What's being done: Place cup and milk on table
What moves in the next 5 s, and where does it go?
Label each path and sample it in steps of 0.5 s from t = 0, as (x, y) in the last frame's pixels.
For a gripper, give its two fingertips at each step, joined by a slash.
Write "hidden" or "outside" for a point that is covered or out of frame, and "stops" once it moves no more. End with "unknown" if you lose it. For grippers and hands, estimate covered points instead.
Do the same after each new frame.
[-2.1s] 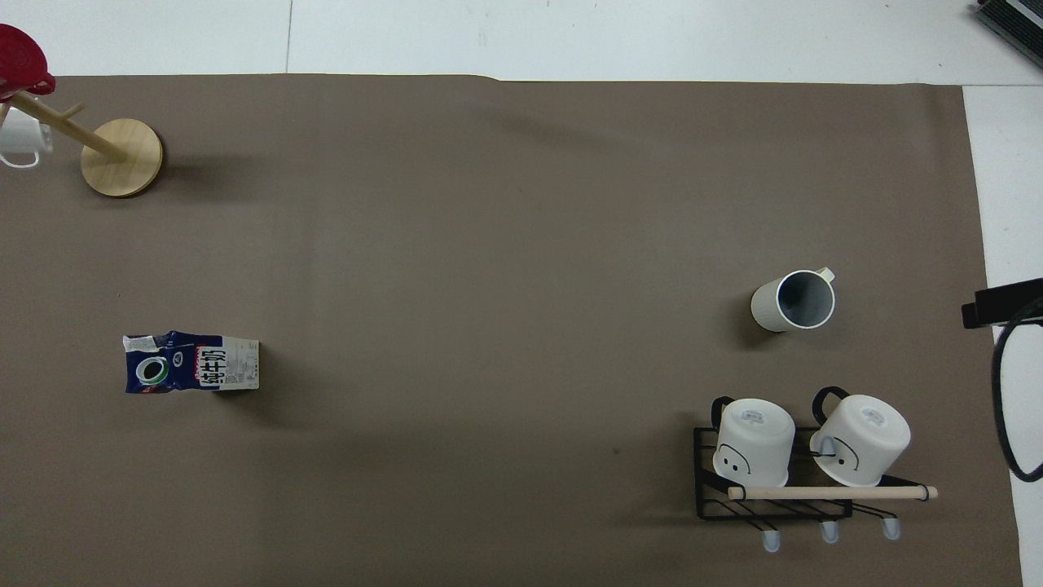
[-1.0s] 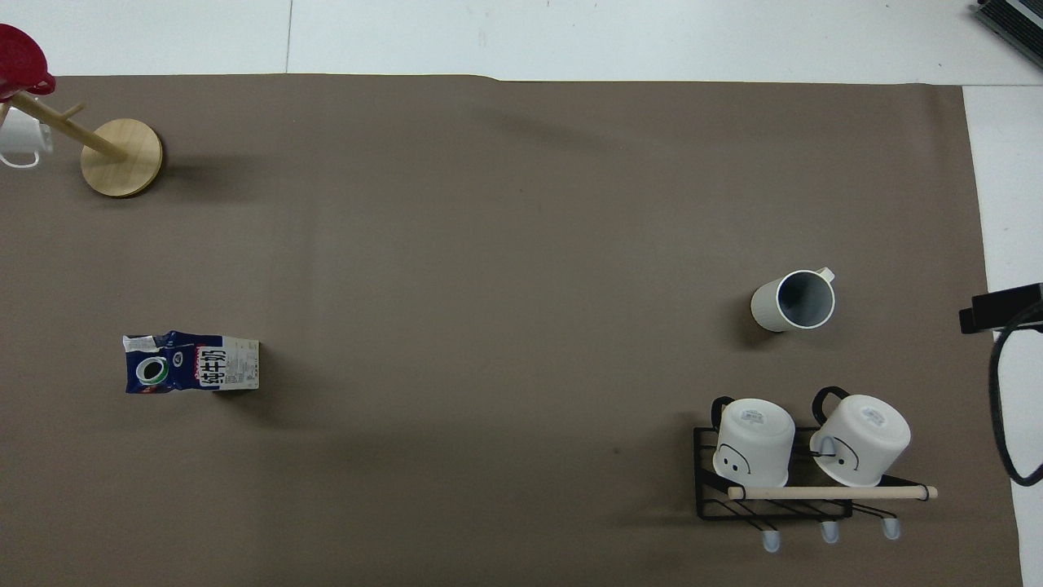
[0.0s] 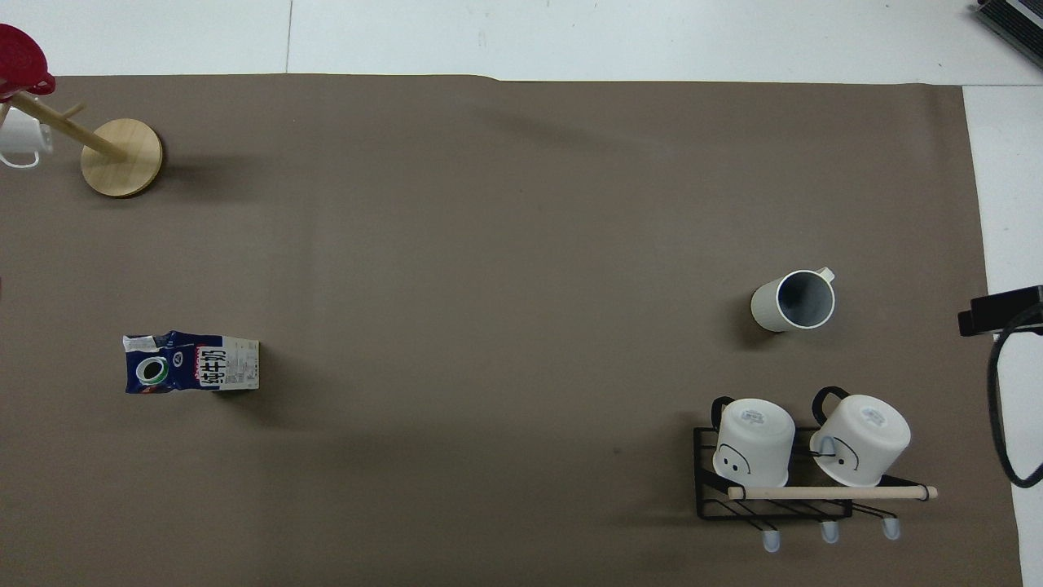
pale cup with dark interior: (794, 302) (794, 302) (794, 302) (794, 302) (794, 302) (794, 302) (794, 299) (794, 294) (771, 287) (714, 299) (665, 316)
robot's left gripper: (6, 289)/outside (6, 289)/outside (6, 289)/outside (6, 289)/outside (7, 289)/outside (5, 289)/outside (5, 290)/outside outside outside outside outside
robot's right gripper: outside/(969, 323) outside/(948, 315) (971, 296)/(889, 296) (893, 277)/(821, 279) (829, 277)/(765, 282) (806, 288)/(747, 292) (785, 292)/(760, 294) (776, 285)/(774, 285) (762, 272)/(759, 271) (687, 291)/(684, 291) (598, 327)/(595, 327)

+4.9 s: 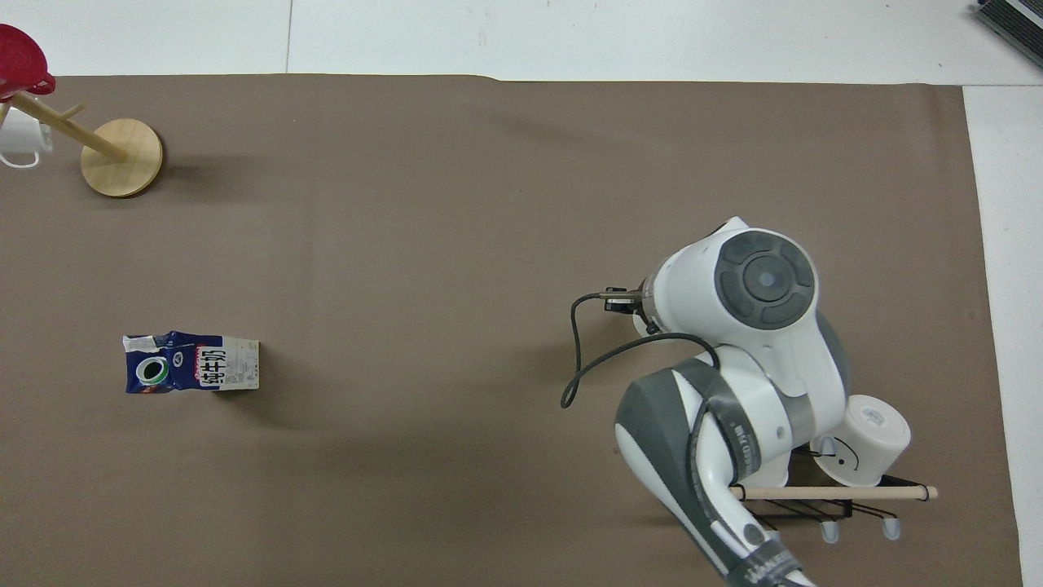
pale cup with dark interior: (665, 316) hidden hidden hidden hidden hidden (548, 353) stops
blue and white milk carton: (191, 362) (191, 362) (191, 362) (191, 362) (191, 362) (190, 362) (181, 357) (171, 348) (217, 355) (335, 371) (386, 376)
robot's left gripper: outside outside (93, 332)/(1, 338) (176, 349)/(102, 342) (205, 357)/(136, 351) (201, 363)/(152, 358) (184, 356)/(154, 353) (172, 346)/(142, 344) (242, 349)/(211, 350) (352, 376)/(320, 378) (425, 372)/(396, 375)
robot's right gripper: (610, 323)/(607, 323) (539, 349)/(536, 349) (520, 360)/(518, 359) (528, 349)/(525, 349) (528, 349)/(525, 348) (552, 348)/(507, 339) (636, 316)/(570, 310) (695, 317)/(621, 313) (812, 323)/(731, 320) (920, 336)/(836, 333) (1015, 316)/(926, 310)

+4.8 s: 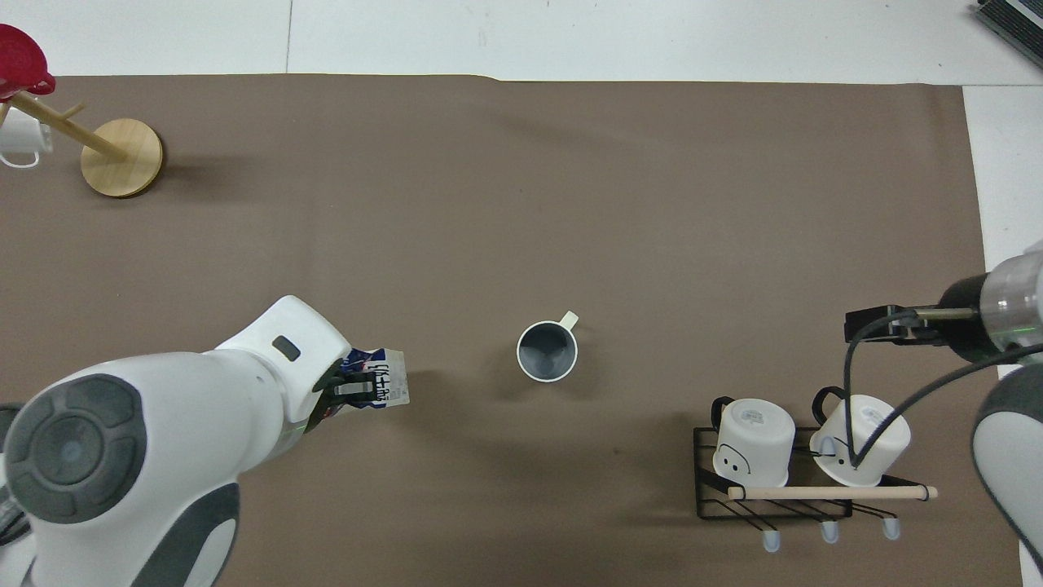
blue and white milk carton: (362, 378) (440, 372) (471, 371) stops
robot's left gripper: (412, 376)/(381, 379) (450, 368)/(421, 370) (475, 371)/(447, 374) (482, 369)/(439, 373) (496, 360)/(428, 370) (485, 366)/(412, 382) (351, 331)/(271, 345) (180, 318)/(93, 325) (91, 321)/(1, 322) stops
robot's right gripper: (993, 324)/(907, 320) outside/(982, 291) outside/(988, 283) outside/(980, 290) outside/(978, 295) outside/(977, 299) stops

